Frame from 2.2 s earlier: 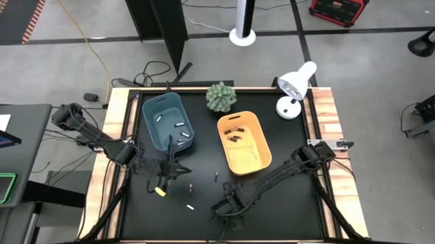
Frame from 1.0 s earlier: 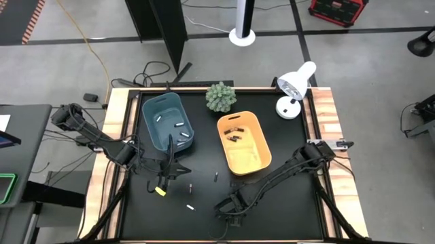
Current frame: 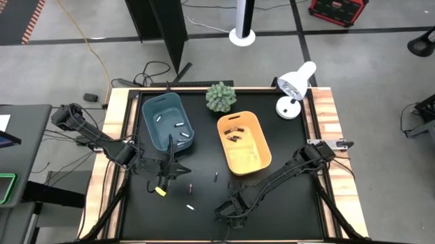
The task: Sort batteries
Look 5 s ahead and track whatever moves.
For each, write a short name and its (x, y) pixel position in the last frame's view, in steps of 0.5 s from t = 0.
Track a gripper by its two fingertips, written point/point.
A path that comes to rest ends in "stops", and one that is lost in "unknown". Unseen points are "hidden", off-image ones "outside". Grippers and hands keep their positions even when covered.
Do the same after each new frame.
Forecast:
left gripper: (192, 171)/(192, 170) (192, 171)/(192, 170) (192, 171)/(192, 170) (192, 172)/(192, 171) (193, 172)/(193, 170) (193, 171)/(193, 169) (193, 167)/(193, 165) (188, 165)/(188, 163) stops
right gripper: (215, 212)/(215, 209) (213, 213)/(212, 210) (212, 206)/(211, 203) (228, 170)/(228, 167) (229, 163)/(228, 158) (224, 165)/(223, 157) (220, 174)/(217, 163) (210, 183)/(209, 172) (212, 182)/(211, 173) (214, 181)/(213, 174) (216, 179)/(214, 174)

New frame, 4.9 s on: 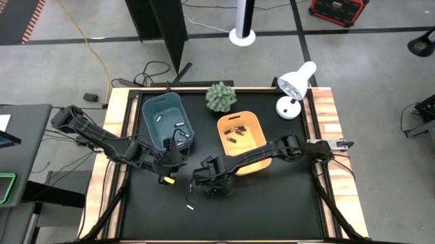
left gripper: (187, 165)/(187, 163) (187, 165)/(187, 163) (187, 166)/(187, 164) (186, 167)/(186, 165) (185, 177)/(186, 174) (186, 188)/(188, 181) (186, 193)/(191, 182) (186, 195)/(193, 184) (186, 195)/(194, 186) (187, 193)/(194, 187) (189, 190)/(194, 187)
right gripper: (216, 180)/(214, 174) (217, 178)/(215, 176) (216, 172)/(214, 169) (215, 165)/(213, 163) (226, 140)/(225, 137) (231, 132)/(231, 129) (232, 135)/(232, 128) (233, 147)/(232, 137) (233, 166)/(231, 156) (234, 180)/(232, 170) (236, 185)/(233, 175)

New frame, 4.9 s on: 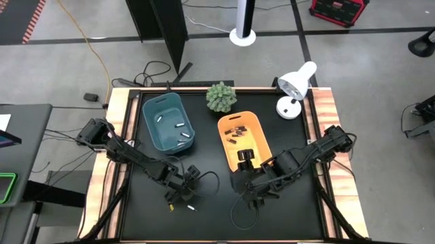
black and copper battery: hidden hidden hidden hidden hidden (231, 134) (229, 144) (232, 141) stops
left gripper: (188, 191)/(193, 188) (194, 188)/(198, 184) (200, 184)/(203, 181) (206, 180)/(207, 178) (220, 156)/(220, 153) (231, 131)/(231, 127) (223, 134)/(222, 122) (188, 146)/(188, 135) (176, 166)/(179, 155) (171, 173)/(174, 162) (167, 176)/(170, 165)
right gripper: (235, 184)/(232, 174) (238, 190)/(235, 179) (240, 195)/(237, 185) (243, 201)/(239, 190) (244, 204)/(241, 192) (245, 204)/(241, 193) (242, 206)/(239, 195) (225, 204)/(224, 191) (198, 206)/(197, 194) (192, 209)/(191, 198) (192, 212)/(190, 203)

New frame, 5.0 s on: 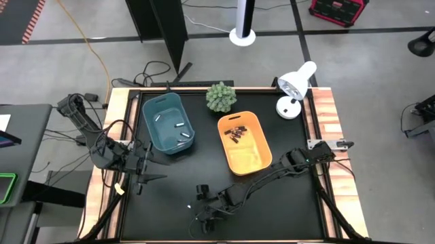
silver battery: (191, 207) (190, 207) (190, 207) (189, 207) (188, 203) (183, 188) (175, 151) (174, 123) (174, 116) (174, 112) (173, 111)
left gripper: (167, 176)/(170, 165) (167, 176)/(170, 165) (167, 176)/(170, 165) (167, 176)/(170, 165) (168, 176)/(170, 165) (168, 177)/(170, 165) (164, 180)/(167, 169) (160, 184)/(163, 172) (161, 182)/(164, 170) (162, 180)/(165, 169) (169, 176)/(170, 164)
right gripper: (192, 212)/(190, 203) (191, 211)/(190, 204) (190, 209)/(190, 206) (190, 209)/(190, 206) (188, 205)/(188, 202) (183, 190)/(182, 187) (175, 153)/(175, 149) (174, 132)/(174, 126) (173, 142)/(173, 132) (174, 162)/(175, 156) (208, 169)/(208, 167)

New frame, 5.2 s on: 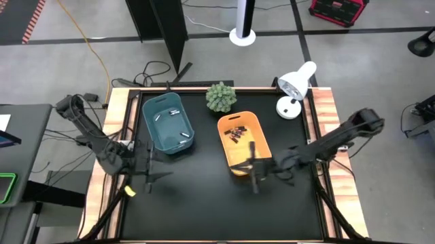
left gripper: (173, 173)/(173, 162) (171, 163)/(171, 156) (169, 154)/(169, 149) (167, 147)/(167, 145) (167, 152)/(167, 150) (168, 155)/(168, 152) (168, 155)/(168, 153) (168, 154)/(168, 152) (169, 149)/(169, 147) (172, 147)/(172, 142) (178, 141)/(178, 138)
right gripper: (229, 168)/(229, 166) (245, 161)/(245, 159) (262, 153)/(262, 151) (275, 147)/(275, 145) (275, 148)/(275, 146) (273, 151)/(273, 149) (272, 152)/(272, 150) (272, 152)/(272, 150) (272, 151)/(272, 149) (272, 147)/(272, 145) (272, 142)/(273, 140)

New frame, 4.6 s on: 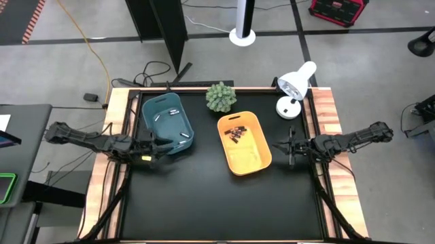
silver battery: (173, 111) (173, 111) (173, 111) hidden (194, 161) stops
blue plastic bin: (168, 123) (168, 123) (168, 123) (170, 132) (177, 146) stops
left gripper: (173, 148)/(173, 141) (179, 139)/(179, 137) (181, 137)/(181, 135) (189, 149)/(190, 146) (194, 165)/(195, 162) (172, 144)/(172, 141) (160, 137)/(159, 134) (165, 129)/(164, 126) (170, 122)/(169, 118) (170, 118)/(168, 114) (170, 114)/(168, 110)

